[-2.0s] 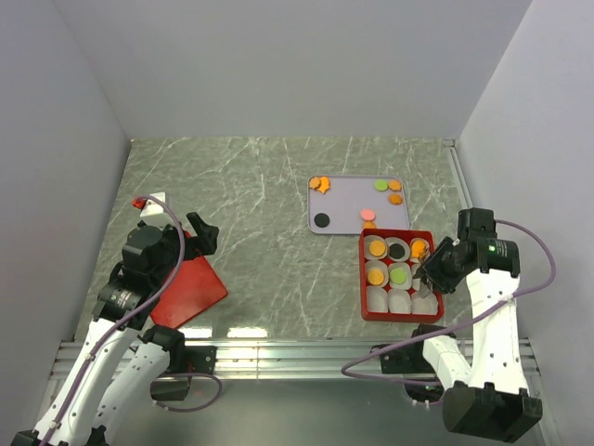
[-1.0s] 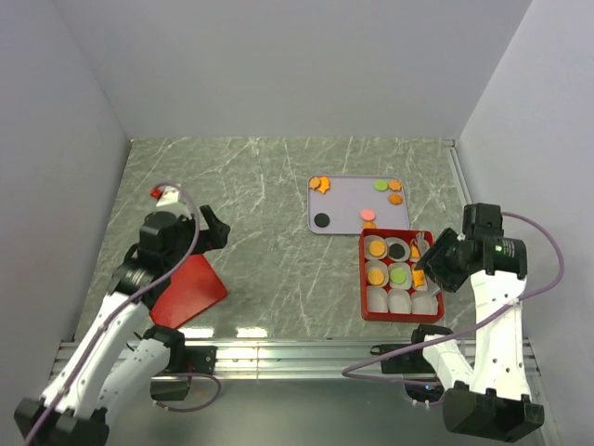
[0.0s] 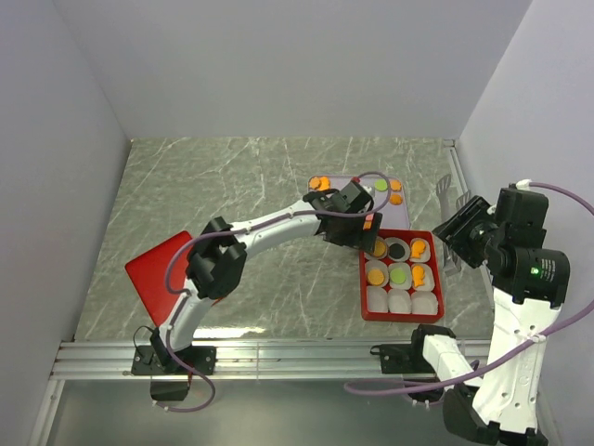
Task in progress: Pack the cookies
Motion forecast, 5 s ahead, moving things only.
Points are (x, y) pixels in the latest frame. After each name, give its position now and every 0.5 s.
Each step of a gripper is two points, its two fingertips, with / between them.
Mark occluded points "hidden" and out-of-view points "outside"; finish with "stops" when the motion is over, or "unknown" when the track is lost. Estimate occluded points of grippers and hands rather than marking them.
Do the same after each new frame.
red cookie box: (401, 276) (400, 276) (355, 282) (290, 275) (267, 253) (267, 233) (271, 224) stops
metal tongs: (451, 226) (450, 227) (447, 226) (441, 223) (437, 220) (427, 219) (391, 216) (348, 216) (329, 222) (328, 225) (331, 228)
orange fish-shaped cookie: (418, 276) (417, 275) (375, 283) (312, 275) (288, 253) (286, 232) (291, 223) stops
robot's left gripper: (343, 244)/(372, 251) (347, 252)/(366, 258) (322, 259)/(328, 261) (253, 259)/(254, 259) (218, 248)/(219, 248) (235, 219)/(236, 219) (218, 212)/(240, 208) (186, 220)/(210, 209) (174, 232)/(199, 222) stops
robot's right gripper: (436, 229)/(451, 242) (434, 230)/(449, 243) (431, 230)/(447, 243) (426, 228)/(443, 241) (422, 225)/(438, 236) (419, 224)/(433, 234) (373, 225)/(387, 231) (335, 224)/(351, 228) (323, 235)/(341, 236) (328, 239)/(344, 238) (329, 240)/(342, 240)

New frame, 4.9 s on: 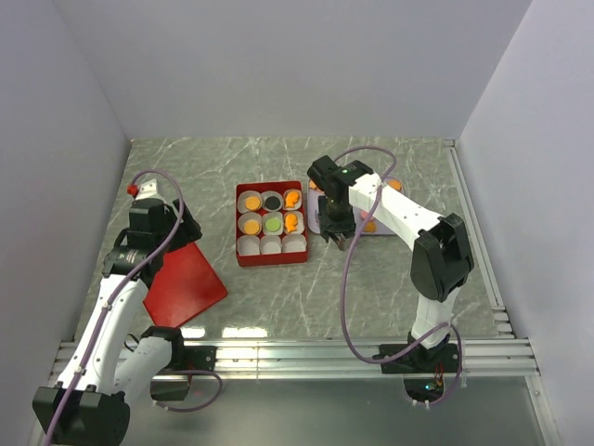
metal tongs: (331, 230) (325, 219) (289, 225) (265, 250) (264, 251) (280, 230) (312, 215) (367, 215) (379, 215) (375, 221) (374, 217)
black round cookie: (322, 219) hidden (266, 207) (248, 239) (248, 248) stops
robot's left gripper: (174, 236)/(198, 225) (173, 235)/(197, 225) (180, 237)/(203, 228) (183, 237)/(207, 229) (184, 236)/(208, 228) (184, 236)/(208, 228) (186, 236)/(210, 229) stops
robot's right gripper: (329, 240)/(342, 240) (332, 230)/(344, 230) (296, 229)/(308, 225) (268, 262)/(279, 257) (267, 262)/(281, 256) (269, 258)/(284, 252) (324, 212)/(341, 210) (379, 227)/(395, 228) (375, 227)/(390, 229) (372, 235)/(387, 236) (373, 235)/(385, 236)

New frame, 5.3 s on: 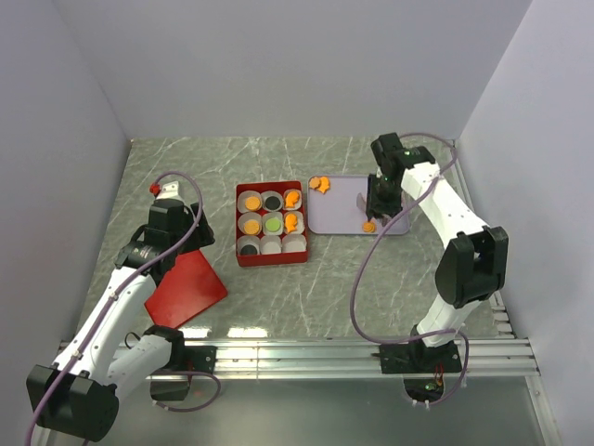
metal tongs: (373, 210) (350, 196) (310, 215) (300, 232) (293, 245) (287, 249) (296, 236) (338, 228) (370, 236) (380, 239) (378, 237)
pink round cookie: (367, 202) (340, 181) (294, 196) (282, 218) (275, 234) (270, 246) stops
robot's right gripper: (371, 220)/(382, 222) (353, 198)/(363, 199) (310, 227)/(321, 226) (294, 258)/(304, 256) (291, 261)/(303, 258) (288, 263)/(304, 259) (287, 246)/(303, 242) (345, 238)/(362, 236) (377, 253)/(395, 254) (376, 251)/(394, 252) (377, 253)/(388, 253)

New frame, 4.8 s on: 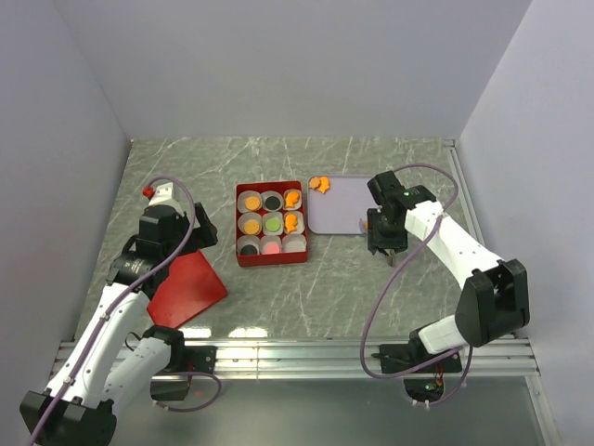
metal tongs: (379, 239) (378, 234) (376, 223) (364, 210) (337, 220) (318, 237) (316, 244) (317, 242) (369, 213) (415, 206) (421, 236)
orange swirl cookie: (368, 227) (368, 223) (366, 212) (352, 195) (321, 205) (299, 224) (299, 230) (296, 244) stops
robot's right gripper: (375, 252)/(391, 253) (377, 253)/(388, 253) (375, 236)/(385, 236) (367, 215)/(377, 216) (335, 228)/(345, 228) (317, 250)/(327, 249) (315, 256)/(327, 255) (315, 255)/(329, 254) (362, 216)/(376, 218) (410, 217)/(423, 222) (411, 250)/(422, 256)

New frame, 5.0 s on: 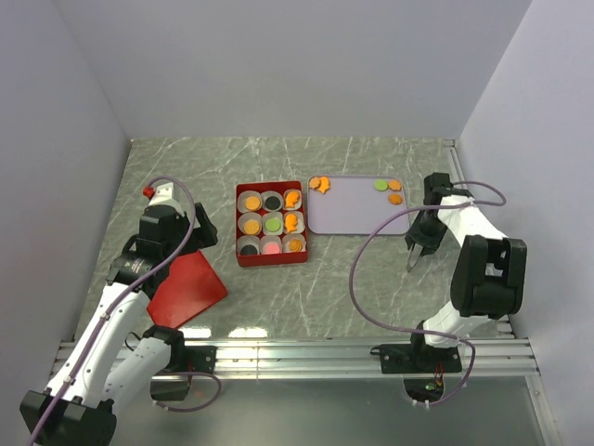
red box lid: (176, 280) (176, 280) (176, 280) (176, 280) (173, 276) (169, 271) (170, 268) (187, 223) (208, 150) (239, 124) (253, 108)
metal tongs: (421, 234) (416, 253) stops
robot's left gripper: (183, 237)/(215, 228) (184, 238)/(215, 229) (185, 239)/(217, 230) (191, 254)/(221, 245) (197, 268)/(211, 263) (205, 258)/(205, 258) (205, 258)/(205, 258) (208, 194)/(209, 194) (231, 138)/(231, 138) (251, 106)/(251, 106) (249, 103)/(249, 103)
robot's right gripper: (411, 249)/(422, 255) (402, 259)/(420, 268) (399, 249)/(425, 264) (366, 222)/(393, 235) (365, 217)/(391, 231) (365, 214)/(391, 227) (351, 206)/(374, 218) (322, 185)/(339, 195) (299, 132)/(298, 149) (297, 115)/(287, 133) (282, 117)/(270, 135)

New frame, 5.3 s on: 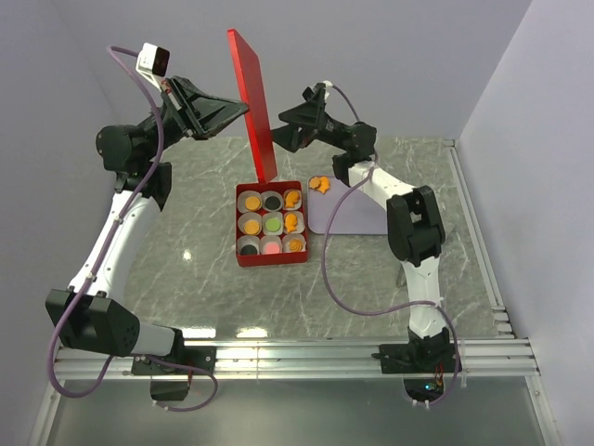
red box lid: (253, 105) (252, 110) (252, 118) (254, 118) (265, 114) (268, 131) (280, 149) (285, 168) (280, 190) (271, 200) (268, 199)
robot's left gripper: (246, 104)/(246, 104) (245, 111)/(245, 111) (238, 121)/(238, 121) (222, 120)/(222, 120) (212, 103)/(212, 103) (215, 111)/(211, 100) (178, 177)/(190, 151) (169, 173)/(189, 153) (197, 178)/(221, 161) (220, 202)/(241, 189) (226, 213)/(247, 201)
robot's right gripper: (277, 117)/(265, 135) (266, 115)/(253, 130) (265, 113)/(255, 123) (278, 101)/(270, 107) (286, 116)/(285, 116) (284, 134)/(284, 135) (304, 140)/(303, 141) (296, 164)/(296, 164) (286, 187)/(286, 187) (274, 198)/(274, 198) (270, 196)/(270, 197)

